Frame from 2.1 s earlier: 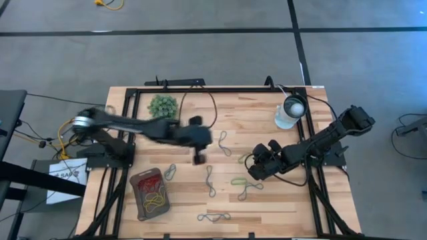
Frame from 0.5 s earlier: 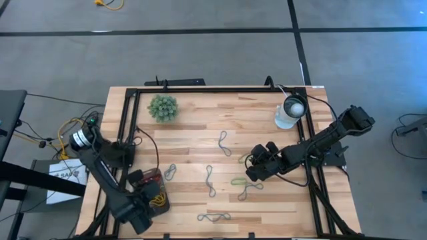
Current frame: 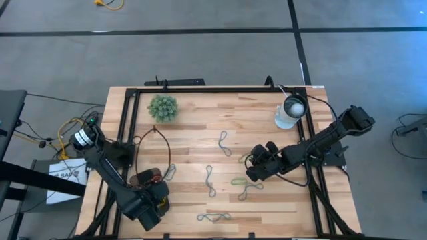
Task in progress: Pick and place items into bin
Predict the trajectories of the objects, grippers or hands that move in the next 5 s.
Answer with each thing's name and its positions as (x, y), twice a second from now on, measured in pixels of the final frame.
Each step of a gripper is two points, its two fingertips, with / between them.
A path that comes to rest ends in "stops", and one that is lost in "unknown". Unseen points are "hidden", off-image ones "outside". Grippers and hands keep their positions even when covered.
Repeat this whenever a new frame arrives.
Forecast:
yellow rubber band: hidden hidden hidden hidden hidden hidden hidden (213, 175) (192, 178) (186, 178) (186, 179)
robot's left gripper: (160, 187)/(161, 191) (155, 180)/(157, 185) (156, 180)/(158, 185) (156, 180)/(159, 185) (156, 181)/(159, 186) (157, 183)/(159, 188) (166, 177)/(169, 182) (185, 177)/(187, 183) (191, 172)/(193, 177) (189, 171)/(191, 176) (185, 180)/(188, 186)
robot's right gripper: (249, 160)/(251, 158) (251, 164)/(252, 162) (258, 160)/(259, 158) (259, 158)/(261, 156) (256, 159)/(258, 157) (256, 157)/(257, 156) (241, 163)/(241, 163) (212, 166)/(212, 166) (185, 175)/(185, 175) stops

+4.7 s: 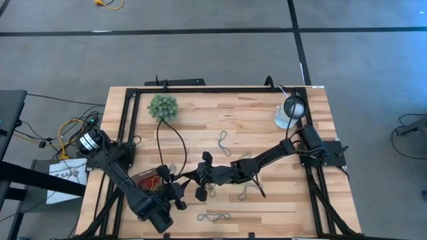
yellow rubber band: (185, 178) (187, 180) (187, 181) (187, 182) (177, 184) (159, 191) (155, 193) (155, 193) (156, 193) hidden hidden
robot's left gripper: (187, 174)/(190, 179) (186, 178)/(188, 184) (187, 179)/(188, 182) (188, 181)/(188, 181) (179, 180)/(179, 180) (143, 195)/(143, 195) (138, 191)/(138, 191) (143, 197)/(143, 197) (145, 196)/(145, 197) (143, 190)/(145, 194) (162, 177)/(164, 180)
robot's right gripper: (185, 176)/(185, 176) (185, 181)/(185, 181) (186, 180)/(186, 180) (186, 180)/(186, 177) (191, 190)/(191, 187) (197, 195)/(197, 192) (196, 193)/(196, 190) (196, 191)/(196, 188) (196, 191)/(196, 188) (196, 191)/(196, 188) (211, 181)/(212, 178)

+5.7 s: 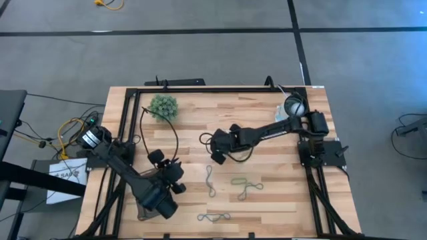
grey rubber band: hidden hidden hidden (224, 143) (222, 144) (212, 150) (204, 164) (200, 173) (198, 174) (196, 175) (192, 175)
robot's left gripper: (178, 158)/(180, 161) (177, 158)/(179, 161) (177, 159)/(179, 162) (177, 160)/(178, 163) (176, 163)/(177, 166) (176, 164)/(178, 167) (179, 166)/(181, 169) (193, 174)/(195, 177) (194, 169)/(197, 174) (196, 164)/(198, 167) (190, 166)/(190, 166)
robot's right gripper: (220, 145)/(222, 143) (221, 145)/(221, 144) (219, 148)/(220, 146) (222, 147)/(225, 143) (218, 146)/(221, 143) (217, 144)/(217, 144) (203, 157)/(203, 157) (197, 172)/(197, 172) (198, 172)/(198, 172) (195, 173)/(195, 173) (198, 173)/(198, 171)

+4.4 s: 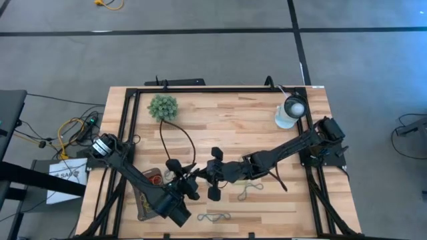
grey rubber band: (196, 175) (195, 173) (180, 181) (159, 202) (159, 203) hidden hidden hidden hidden hidden hidden
robot's left gripper: (196, 163)/(198, 168) (193, 166)/(193, 166) (169, 177)/(169, 177) (150, 194)/(150, 194) (152, 198)/(152, 198) (159, 208)/(159, 208) (161, 208)/(161, 208) (159, 210)/(160, 215) (153, 204)/(154, 210) (153, 200)/(155, 206) (172, 190)/(174, 196)
robot's right gripper: (195, 174)/(195, 174) (196, 172)/(196, 170) (208, 179)/(209, 176) (209, 181)/(210, 177) (209, 180)/(210, 177) (208, 175)/(208, 172) stops

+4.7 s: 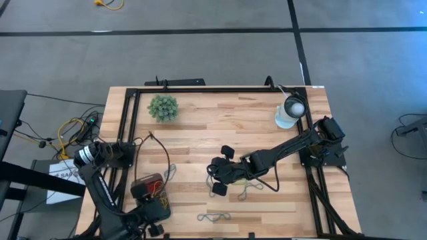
grey rubber band: (210, 181) (210, 181) (210, 181) (210, 181) (210, 181) (210, 181) (210, 181) (210, 181) (210, 181) hidden (187, 185)
robot's left gripper: (161, 196)/(163, 202) (179, 183)/(182, 189) (185, 168)/(189, 173) (181, 157)/(184, 163) (154, 122)/(158, 128) (163, 136)/(166, 141) (163, 136)/(166, 140) (163, 137)/(166, 141) (163, 139)/(166, 144) stops
robot's right gripper: (208, 172)/(209, 168) (208, 168)/(209, 165) (207, 159)/(208, 156) (223, 161)/(224, 158) (244, 139)/(246, 136) (237, 162)/(238, 159) (208, 173)/(208, 171) (205, 178)/(206, 175) (207, 179)/(208, 177) (207, 182)/(208, 180) (192, 180)/(192, 180)

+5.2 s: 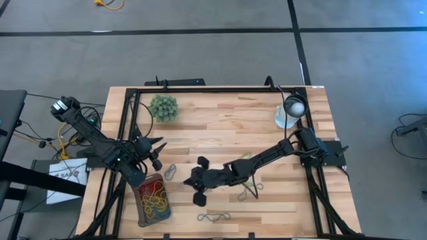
grey rubber band: (187, 185) (182, 179) (176, 173) (174, 167) (175, 164) (173, 166) (176, 167) (176, 166) (173, 164) (171, 165) (171, 168)
robot's left gripper: (164, 138)/(167, 142) (163, 134)/(166, 138) (168, 151)/(170, 156) (169, 153)/(171, 158) (169, 155)/(171, 160) (169, 154)/(171, 160) (169, 154)/(171, 159) (169, 155)/(171, 160) (169, 154)/(171, 159) stops
robot's right gripper: (184, 183)/(184, 183) (169, 192)/(169, 192) (172, 172)/(172, 172) (173, 163)/(173, 163) (171, 157)/(171, 157) (172, 160)/(172, 160) (172, 160)/(172, 160) (172, 157)/(172, 157) (171, 157)/(171, 157) (170, 156)/(170, 155) (175, 171)/(176, 167)

